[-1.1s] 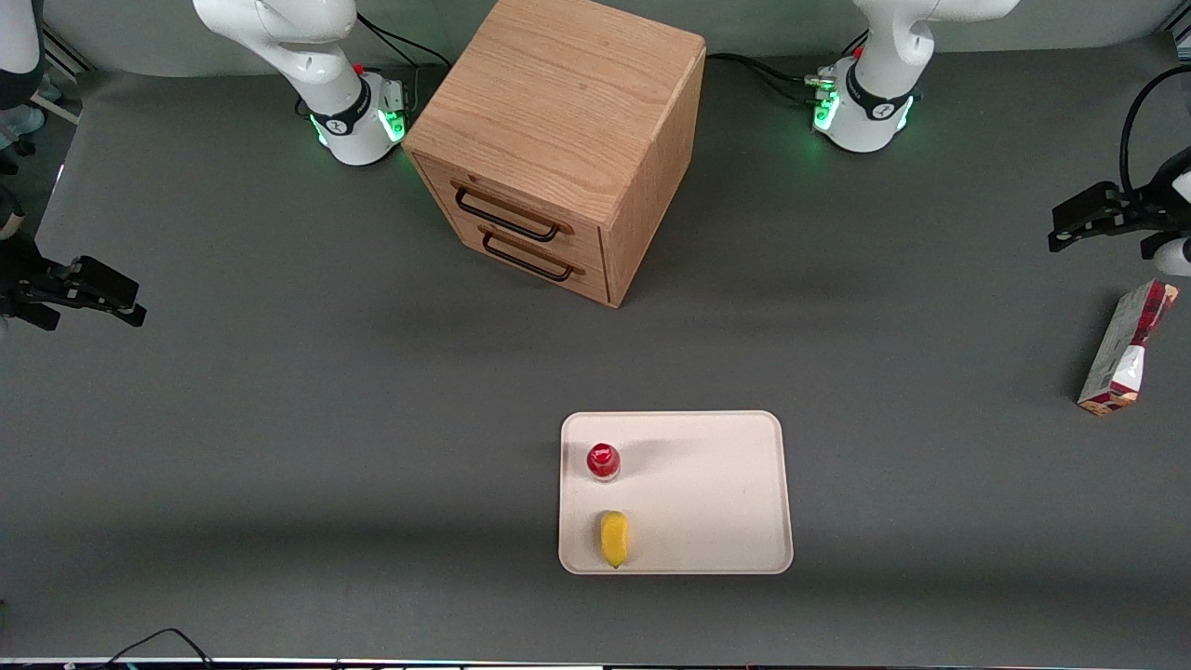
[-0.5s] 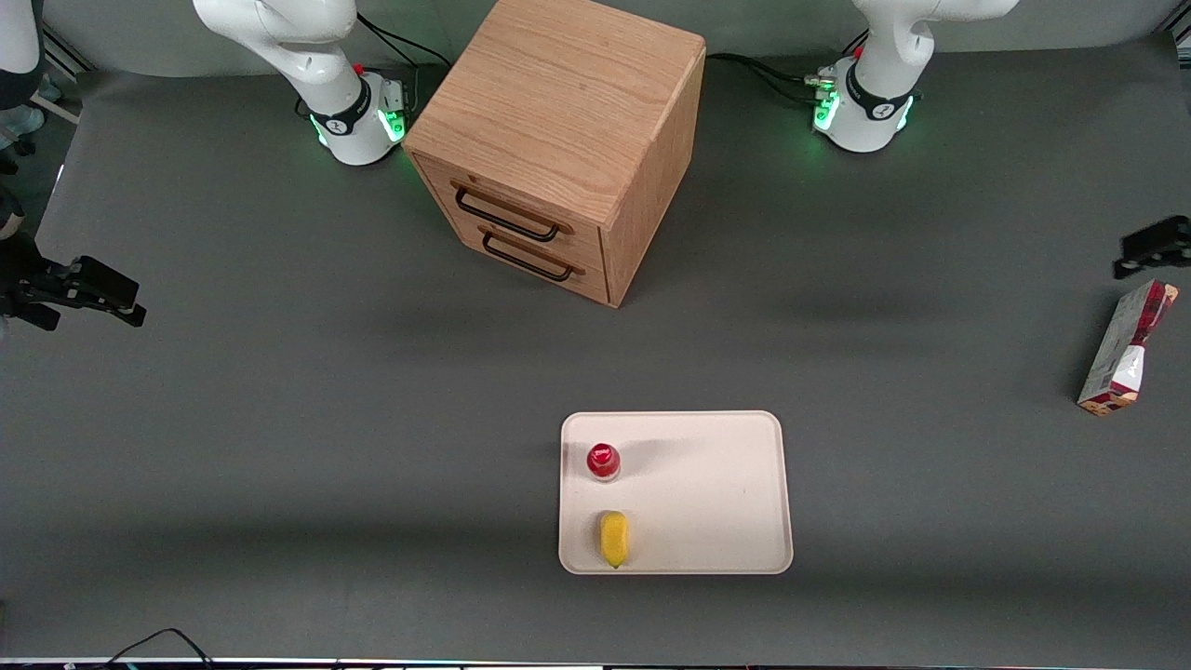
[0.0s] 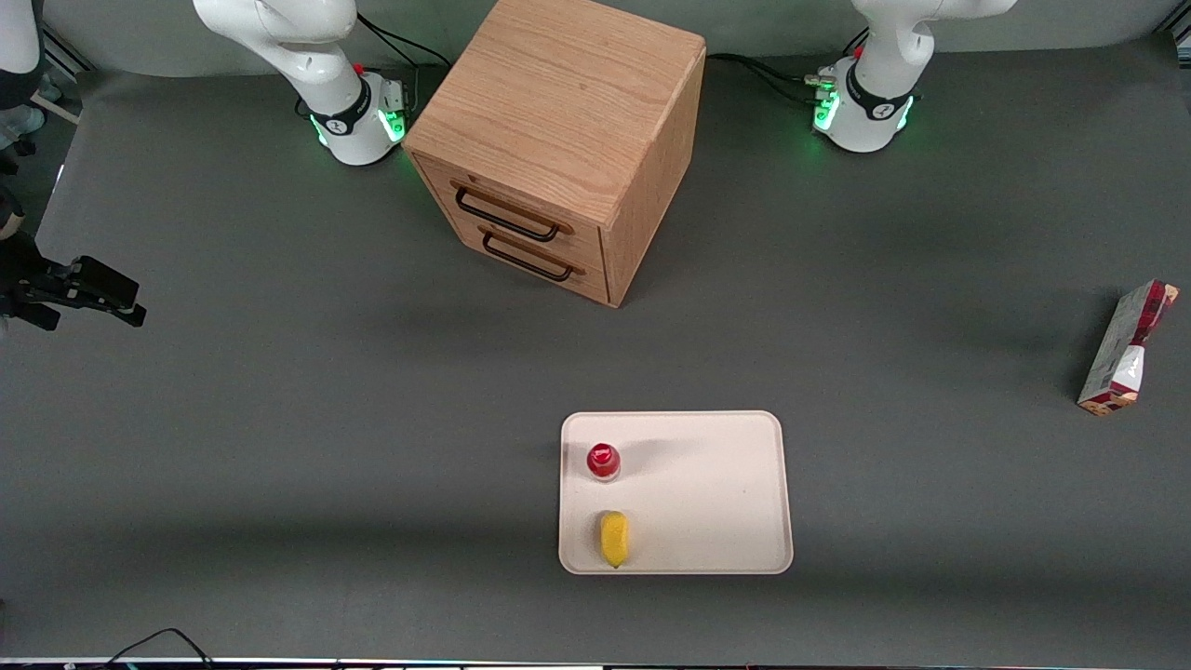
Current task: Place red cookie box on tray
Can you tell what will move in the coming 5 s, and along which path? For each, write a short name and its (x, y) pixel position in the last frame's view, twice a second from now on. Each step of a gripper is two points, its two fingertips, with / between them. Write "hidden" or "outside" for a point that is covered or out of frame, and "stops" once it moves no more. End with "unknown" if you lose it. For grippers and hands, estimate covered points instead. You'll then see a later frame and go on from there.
red cookie box: (1128, 348) (1128, 348) (1128, 348) (1128, 348) (1132, 359) (1141, 382) (1146, 410) (993, 424) (838, 454) (781, 484) (771, 492)
gripper: outside (1159, 323)/outside (1126, 326)/(1183, 351) (1110, 334)/(1159, 354) (1125, 349)/(1133, 352) (1129, 381)/(1134, 383) (1130, 406)/(1136, 407) (966, 416)/(971, 416) (818, 454)/(822, 454) (765, 485)/(769, 485) (760, 491)/(764, 490)

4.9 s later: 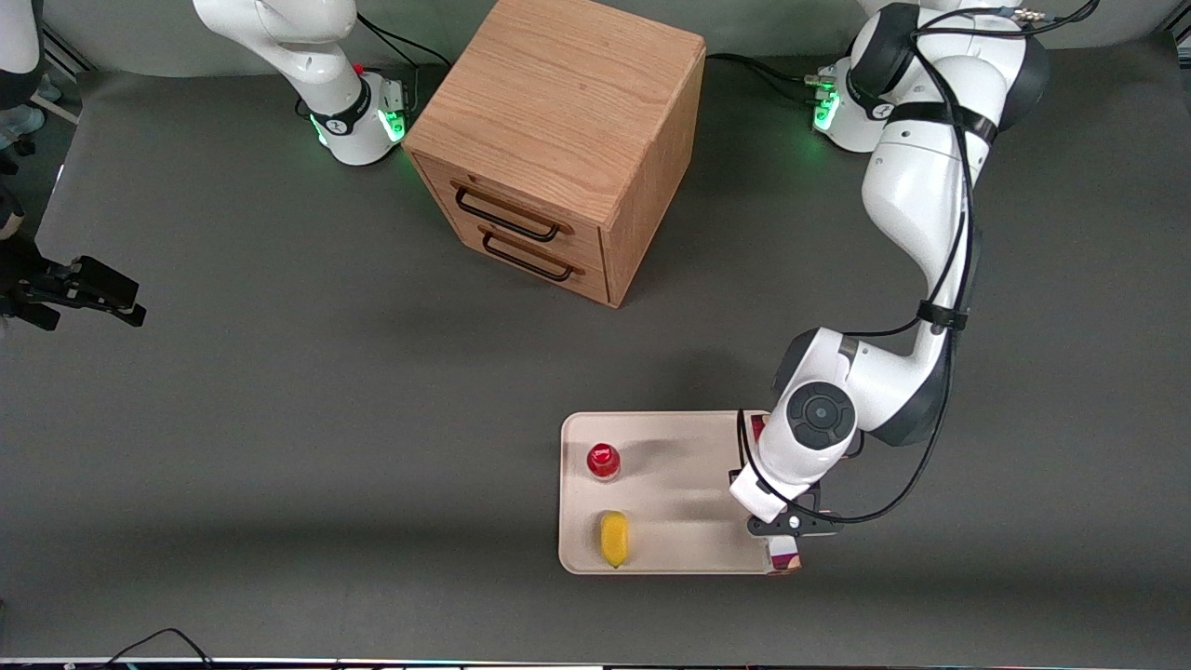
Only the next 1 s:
gripper: (761, 491)/(765, 490) (746, 493)/(769, 492) (756, 495)/(814, 493)

